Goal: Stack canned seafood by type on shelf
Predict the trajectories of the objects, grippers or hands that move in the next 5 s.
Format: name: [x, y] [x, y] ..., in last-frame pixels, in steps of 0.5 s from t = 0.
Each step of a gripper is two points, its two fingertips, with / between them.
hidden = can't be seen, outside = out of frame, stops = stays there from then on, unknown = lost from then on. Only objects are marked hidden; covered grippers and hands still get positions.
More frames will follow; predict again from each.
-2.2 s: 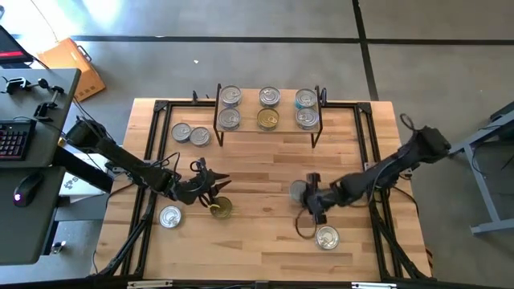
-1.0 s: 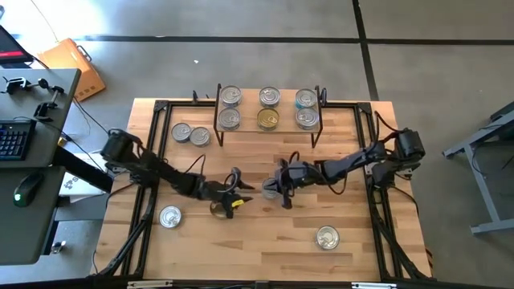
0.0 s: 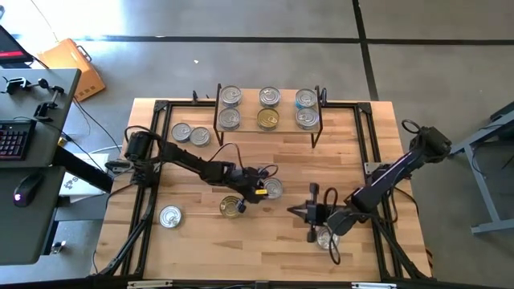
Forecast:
blue-label can: [271, 189] [267, 184] [267, 185] [273, 185] [278, 184] [291, 140] [303, 97] [304, 96] stops
robot's left gripper: [264, 195]/[262, 198] [262, 192]/[262, 192] [265, 191]/[265, 191] [266, 189]/[266, 189] [252, 181]/[251, 183] [246, 181]/[246, 182] [243, 182]/[243, 183] [243, 182]/[243, 183] [243, 182]/[243, 183] [241, 182]/[241, 183] [238, 185]/[238, 187]
robot's right gripper: [288, 209]/[288, 209] [287, 208]/[287, 208] [278, 195]/[278, 184] [272, 193]/[271, 182] [279, 196]/[279, 190] [307, 116]/[310, 109] [309, 98]/[310, 91] [306, 103]/[308, 93] [314, 103]/[316, 91] [304, 120]/[307, 108] [278, 199]/[278, 186]

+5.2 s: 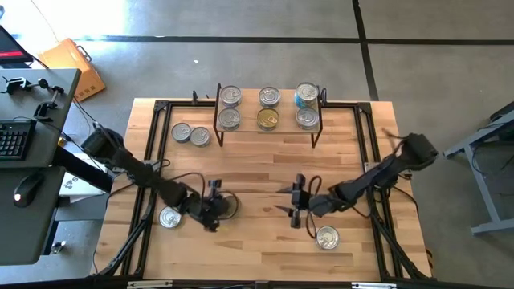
gold-lid can: [223, 206] [235, 198] [237, 190] [239, 189] [241, 191] [243, 191] stops
silver can with grey label: [170, 217] [170, 217] [170, 217] [170, 217] [170, 217] [170, 217] [170, 217] [170, 217] [170, 217] hidden [208, 175]
robot's left gripper: [231, 203]/[231, 204] [225, 197]/[225, 198] [216, 194]/[216, 195] [228, 191]/[228, 191] [226, 178]/[226, 178] [231, 192]/[231, 192] [237, 174]/[237, 174] [223, 192]/[223, 192] [194, 212]/[194, 212] [173, 211]/[173, 211] [223, 184]/[223, 184]
robot's right gripper: [274, 204]/[276, 192] [268, 197]/[271, 186] [264, 192]/[266, 181] [247, 180]/[249, 175] [266, 197]/[266, 196] [262, 178]/[262, 177] [261, 193]/[261, 192] [269, 192]/[269, 192] [262, 185]/[262, 184] stops

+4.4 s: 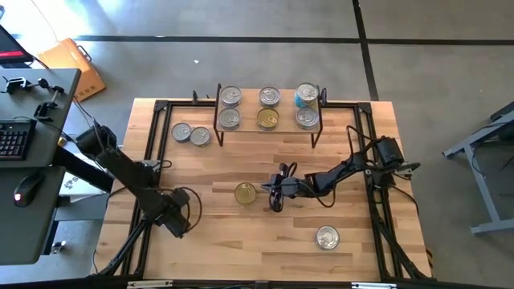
gold-lid can: [245, 193] [245, 193] [245, 193] [245, 193] [245, 193] [244, 198] [239, 218] stops
silver can with grey label: hidden [206, 179] [220, 165] [238, 173] [241, 174] [243, 176] [246, 183] [252, 185] [259, 186] [260, 186] [267, 182]
robot's left gripper: [171, 211]/[171, 211] [220, 186]/[220, 186] [214, 166]/[214, 166] [248, 186]/[248, 186] [232, 175]/[232, 175] [233, 173]/[233, 173] [241, 174]/[241, 174] [245, 178]/[245, 178] [264, 186]/[264, 187] [264, 189]/[260, 198] [260, 192]/[260, 193]
robot's right gripper: [262, 186]/[262, 186] [261, 186]/[262, 186] [262, 187]/[262, 186] [255, 190]/[256, 189] [252, 168]/[253, 167] [248, 182]/[248, 181] [256, 182]/[256, 181] [257, 180]/[257, 179] [276, 179]/[276, 179] [282, 183]/[282, 182] [276, 196]/[276, 195]

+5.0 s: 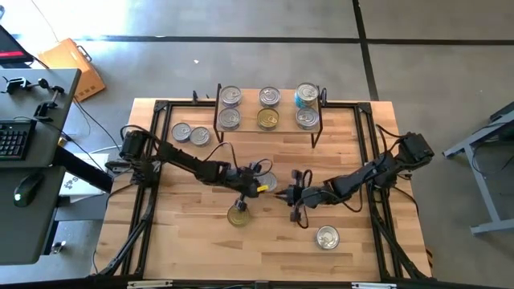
silver can with grey label: [267, 182] [264, 185] [263, 185] [262, 184] [261, 180] [260, 169] [259, 158] [265, 122] [270, 97] [271, 93] [272, 93]
robot's left gripper: [260, 192]/[260, 193] [261, 196]/[261, 196] [264, 195]/[264, 195] [265, 194]/[263, 197] [269, 178]/[267, 191] [266, 181]/[264, 187] [259, 162]/[259, 168] [268, 92]/[269, 99] [273, 86]/[272, 92] [273, 86]/[272, 96] [272, 88]/[270, 99]
robot's right gripper: [276, 196]/[276, 195] [275, 202]/[273, 191] [272, 197]/[271, 186] [272, 196]/[272, 190] [268, 190]/[269, 184] [267, 193]/[267, 185] [277, 201]/[279, 186] [276, 196]/[279, 181] stops

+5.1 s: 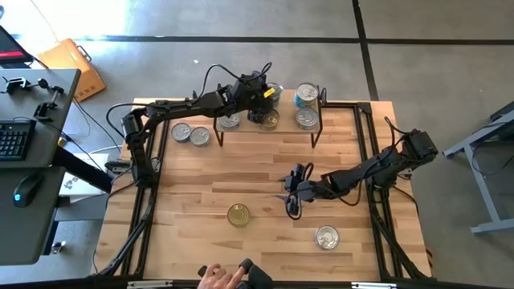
purple-label can: [327, 238] [327, 238] [327, 238] [327, 238] [327, 238] [327, 238] [310, 212] [284, 177] [271, 173] [267, 173] [263, 176]
robot's left gripper: [271, 89]/[269, 99] [267, 89]/[265, 100] [264, 86]/[263, 97] [244, 129]/[245, 137] [213, 166]/[215, 171] [210, 168]/[213, 172] [223, 168]/[225, 173] [241, 177]/[242, 181] [242, 181]/[243, 184] [265, 180]/[264, 185] [268, 180]/[267, 180]
robot's right gripper: [276, 195]/[279, 181] [276, 195]/[279, 181] [276, 195]/[279, 181] [275, 192]/[279, 179] [274, 194]/[278, 180] [318, 227]/[322, 213] [306, 221]/[308, 214] [305, 181]/[308, 179] [279, 205]/[279, 204] [282, 192]/[282, 192] [275, 197]/[275, 196]

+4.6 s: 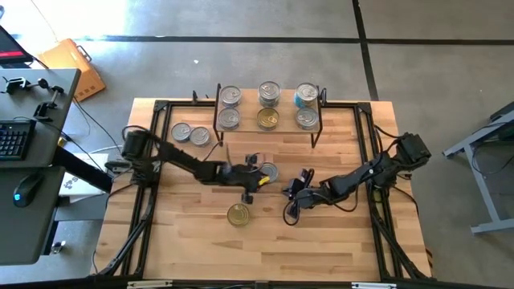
purple-label can: [267, 173] [262, 177] [257, 182] [253, 186] [248, 188] [242, 185] [244, 178] [239, 139] [233, 99] [230, 92] [230, 92]
robot's left gripper: [267, 177]/[266, 184] [266, 181]/[266, 181] [253, 192]/[253, 192] [249, 191]/[249, 191] [248, 189]/[248, 189] [250, 177]/[248, 188] [250, 183]/[249, 189] [242, 142]/[243, 148] [230, 88]/[231, 94] [233, 85]/[233, 94] [230, 85]/[231, 98]
robot's right gripper: [282, 192]/[282, 191] [273, 198]/[273, 197] [274, 199]/[273, 188] [259, 197]/[256, 185] [258, 190]/[257, 184] [253, 189]/[253, 182] [260, 198]/[259, 186] [285, 194]/[289, 182] [284, 190]/[289, 178] stops

